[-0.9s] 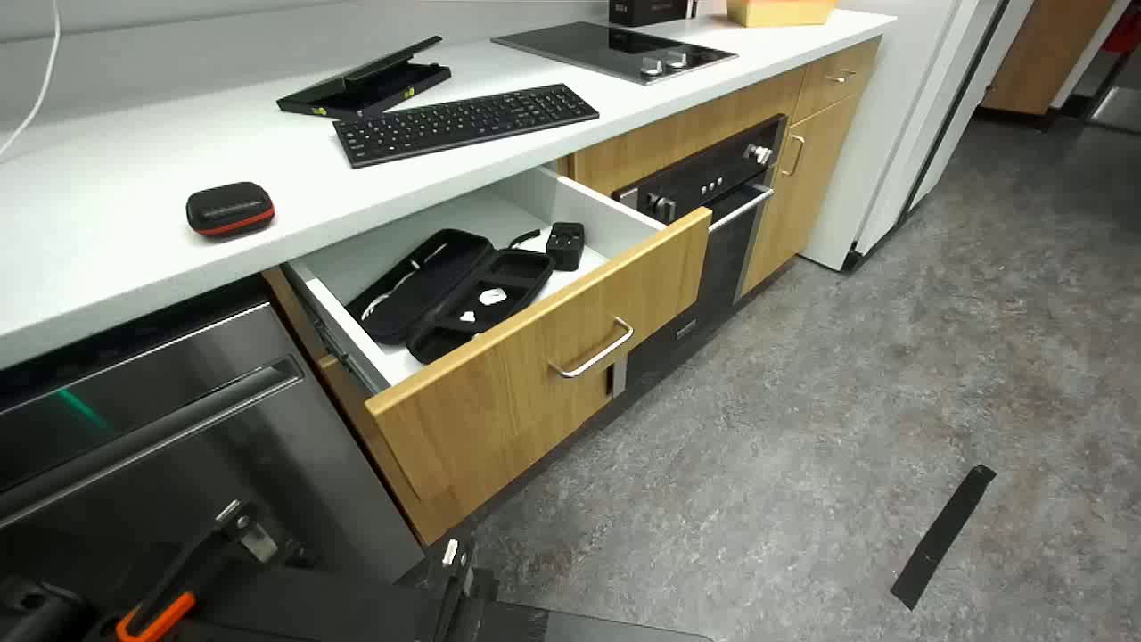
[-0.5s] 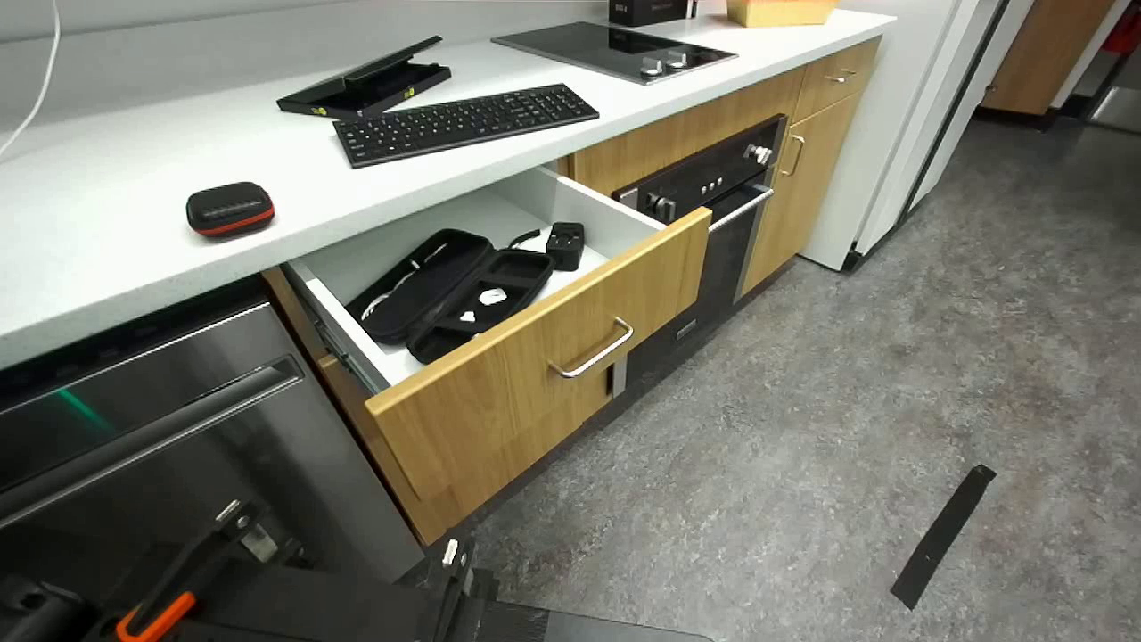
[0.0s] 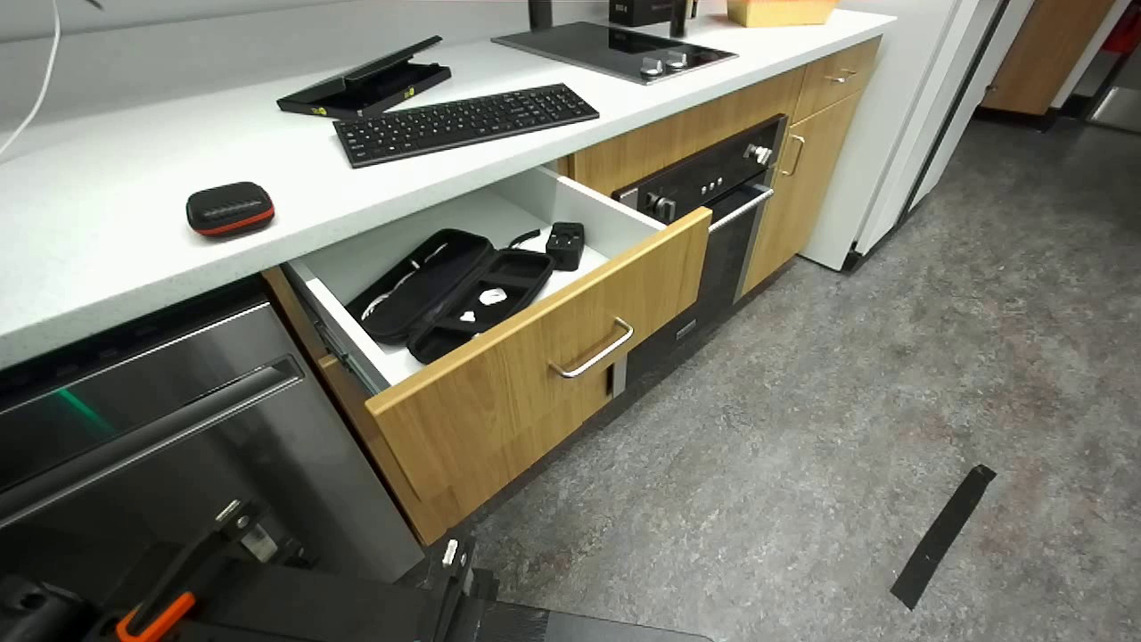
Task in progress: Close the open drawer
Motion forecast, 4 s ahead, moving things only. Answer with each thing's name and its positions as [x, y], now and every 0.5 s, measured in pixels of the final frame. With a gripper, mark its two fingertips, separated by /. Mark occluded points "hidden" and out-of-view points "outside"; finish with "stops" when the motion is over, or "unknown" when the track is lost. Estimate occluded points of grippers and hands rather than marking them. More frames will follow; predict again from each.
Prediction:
wooden drawer with metal handle: [510, 314] [510, 314] [510, 314] [510, 314] [489, 307] [463, 297] [437, 288] [427, 283] [423, 280]
black two-finger gripper: [540, 29]/[678, 36] [629, 195]/[749, 214] [647, 230]/[762, 251] [665, 305]/[763, 328] [639, 316]/[724, 340] [602, 309]/[674, 332] [565, 301]/[625, 324] [554, 297]/[613, 319] [549, 294]/[608, 316]

